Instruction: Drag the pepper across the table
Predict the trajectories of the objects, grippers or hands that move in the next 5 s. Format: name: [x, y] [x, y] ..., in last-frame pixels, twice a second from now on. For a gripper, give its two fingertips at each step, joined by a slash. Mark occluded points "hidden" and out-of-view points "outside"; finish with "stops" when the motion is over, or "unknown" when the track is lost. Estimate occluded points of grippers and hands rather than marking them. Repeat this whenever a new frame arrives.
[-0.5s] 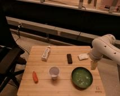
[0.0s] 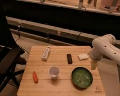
robot's right gripper: [92, 69]/[89, 56] [92, 69]/[89, 56] [92, 69]/[89, 56] [92, 69]/[89, 56] [91, 69]/[87, 56] [89, 70]/[84, 56] [88, 70]/[83, 56] [87, 70]/[81, 57] [84, 70]/[78, 57] [83, 71]/[76, 58] [81, 71]/[73, 59]

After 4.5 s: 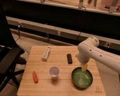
robot's right gripper: [83, 71]/[76, 58] [81, 71]/[73, 59] [78, 71]/[69, 60] [75, 71]/[64, 61] [71, 71]/[59, 63] [68, 70]/[55, 63] [64, 70]/[50, 65] [61, 70]/[47, 66] [58, 70]/[44, 67] [54, 71]/[40, 68] [53, 71]/[39, 69]

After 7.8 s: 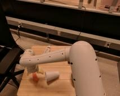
robot's right gripper: [43, 75]/[29, 76] [42, 75]/[29, 77] [42, 76]/[29, 77] [42, 76]/[28, 77] [42, 76]/[28, 78] [42, 76]/[28, 78] [41, 76]/[28, 78] [41, 76]/[28, 77] [41, 76]/[28, 77] [40, 77]/[32, 78] [36, 78]/[35, 78]

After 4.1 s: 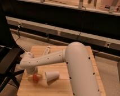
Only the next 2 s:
red pepper: [35, 77] [36, 78] [35, 78] [37, 76] [38, 75]
robot's right gripper: [41, 76]/[28, 78] [39, 77]/[33, 78] [35, 77]/[34, 77] [37, 76]/[36, 76] [38, 74]/[37, 74]

